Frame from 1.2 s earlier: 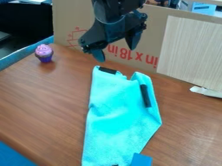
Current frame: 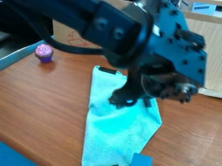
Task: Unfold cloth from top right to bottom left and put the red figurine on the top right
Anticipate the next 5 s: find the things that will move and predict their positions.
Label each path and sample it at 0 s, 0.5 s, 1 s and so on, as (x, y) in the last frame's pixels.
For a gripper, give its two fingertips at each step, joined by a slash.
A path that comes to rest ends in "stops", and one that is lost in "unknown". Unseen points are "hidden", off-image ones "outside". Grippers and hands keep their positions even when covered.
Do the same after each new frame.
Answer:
turquoise cloth: (119, 116) (119, 116) (119, 116) (118, 116) (118, 116) (117, 113) (111, 113) (102, 114) (82, 115) (68, 115) (58, 115)
red toy bell pepper: hidden hidden hidden hidden hidden hidden hidden (125, 97) (125, 97) (120, 98) (110, 98)
black robot gripper: (121, 105)/(147, 89) (132, 112)/(156, 96) (142, 111)/(161, 96) (142, 107)/(153, 99) (142, 104)/(145, 101) (131, 85)/(134, 82) (99, 79)/(104, 76) (64, 79)/(70, 78) (29, 86)/(36, 86) outside outside

